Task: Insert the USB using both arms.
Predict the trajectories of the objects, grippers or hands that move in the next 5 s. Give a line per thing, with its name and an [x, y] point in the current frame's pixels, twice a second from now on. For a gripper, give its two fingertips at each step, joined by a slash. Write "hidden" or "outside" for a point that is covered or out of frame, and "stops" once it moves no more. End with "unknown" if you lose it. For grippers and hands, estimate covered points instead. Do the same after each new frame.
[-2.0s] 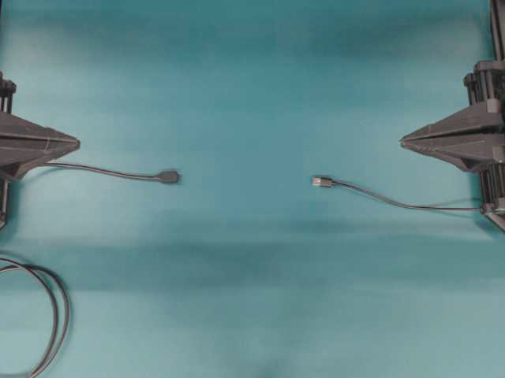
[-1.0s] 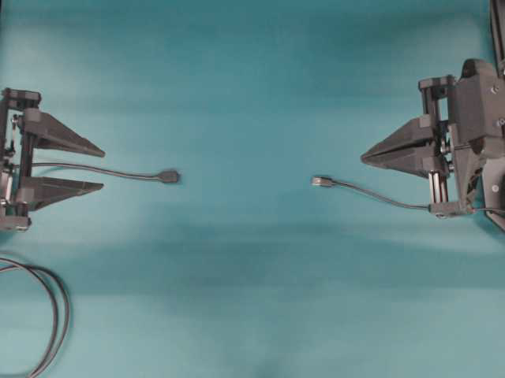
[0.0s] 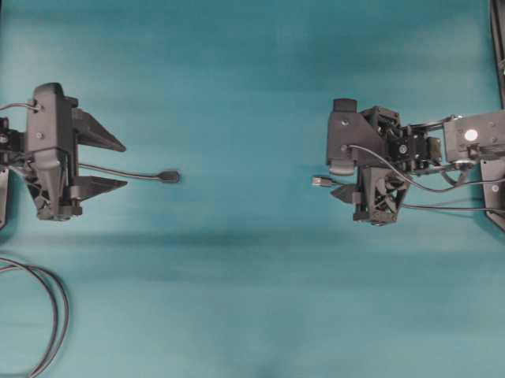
robot's left gripper: [123, 144]/[125, 190] [136, 144]/[136, 190] [138, 144]/[137, 190] [138, 144]/[136, 190] [137, 147]/[135, 191] [142, 150]/[141, 193] [154, 142]/[154, 184] [164, 150]/[163, 191] [170, 153]/[169, 192] [172, 163]/[170, 195] [171, 176]/[170, 187]
robot's right gripper: [330, 198]/[331, 160] [327, 197]/[331, 166] [324, 195]/[327, 166] [321, 194]/[325, 165] [319, 192]/[321, 174] [319, 199]/[320, 181] stops

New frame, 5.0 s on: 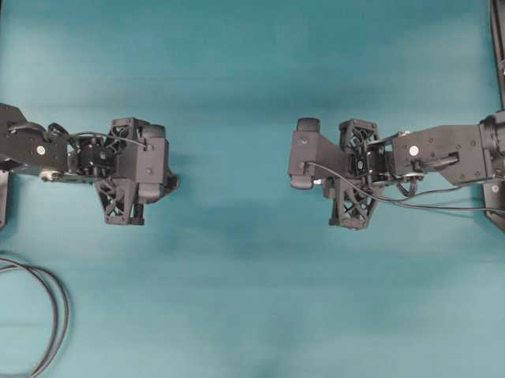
black USB socket cable end: [167, 181] [165, 182] [162, 180] [154, 172] [159, 179] [175, 173] [199, 172] [222, 181] [234, 181] [240, 182] [244, 181]
silver-tipped USB plug cable end: [324, 182] [329, 187] [332, 181] [331, 162] [334, 140] [333, 125] [319, 140] [298, 149] [288, 157] [276, 165] [268, 171]
robot's left gripper: [171, 176]/[170, 187] [161, 177]/[160, 188] [169, 174]/[169, 186] [150, 166]/[151, 177] [163, 173]/[163, 179] [178, 167]/[177, 167] [201, 166]/[201, 164] [228, 180]/[228, 178] [239, 181]/[239, 179] [247, 180]/[247, 179] [249, 179]/[249, 178]
robot's right gripper: [322, 198]/[323, 183] [324, 199]/[325, 186] [322, 193]/[322, 178] [326, 177]/[325, 161] [332, 158]/[330, 143] [340, 139]/[340, 126] [322, 155]/[320, 146] [302, 159]/[299, 151] [289, 170]/[286, 162] [277, 179]/[273, 171] [272, 183]/[268, 175]

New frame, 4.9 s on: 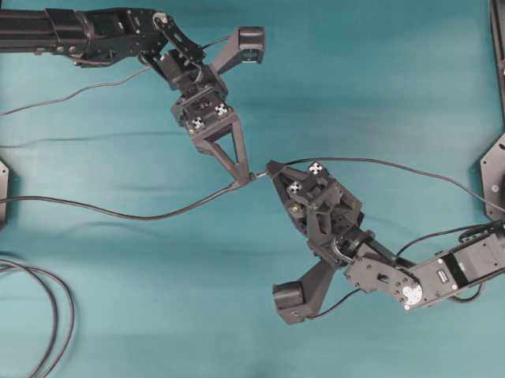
silver-tipped USB plug cable end: [268, 171] [267, 172] [267, 172] [265, 170] [262, 173] [262, 174] [264, 173] [264, 178] [263, 183] stops
robot's left gripper: [249, 179]/[249, 178] [249, 180]/[250, 180] [251, 180]/[251, 179] [256, 177]/[256, 177] [255, 179]/[256, 178] [257, 177]/[257, 177] [259, 177]/[259, 177] [260, 179]/[260, 180] [253, 166]/[254, 173] [261, 172]/[261, 182] [261, 173]/[261, 183]
robot's right gripper: [272, 183]/[268, 175] [270, 184]/[265, 176] [269, 184]/[264, 176] [264, 186]/[260, 178] [260, 192]/[255, 184] [259, 193]/[254, 186] [263, 189]/[259, 180] [272, 195]/[266, 168] [289, 212]/[312, 167] [316, 190]/[347, 145] [322, 183]/[355, 139]

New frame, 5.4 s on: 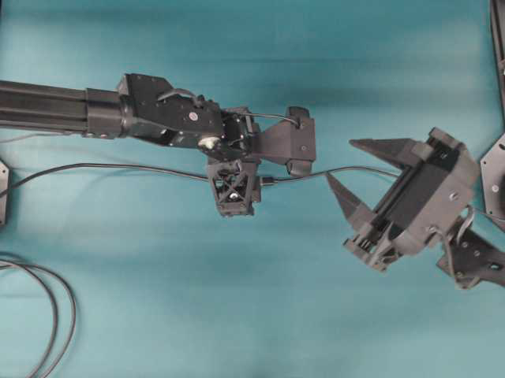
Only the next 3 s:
robot's left gripper: [256, 161]/[256, 202] [236, 140]/[239, 188] [173, 107]/[176, 163] [76, 106]/[77, 166] [65, 105]/[69, 163] [63, 111]/[67, 166] [60, 110]/[63, 167]
robot's right gripper: [327, 181]/[360, 137] [340, 172]/[363, 125] [322, 127]/[334, 79] [389, 121]/[400, 67] [418, 121]/[433, 66] [417, 154]/[423, 100] [418, 166]/[420, 113]

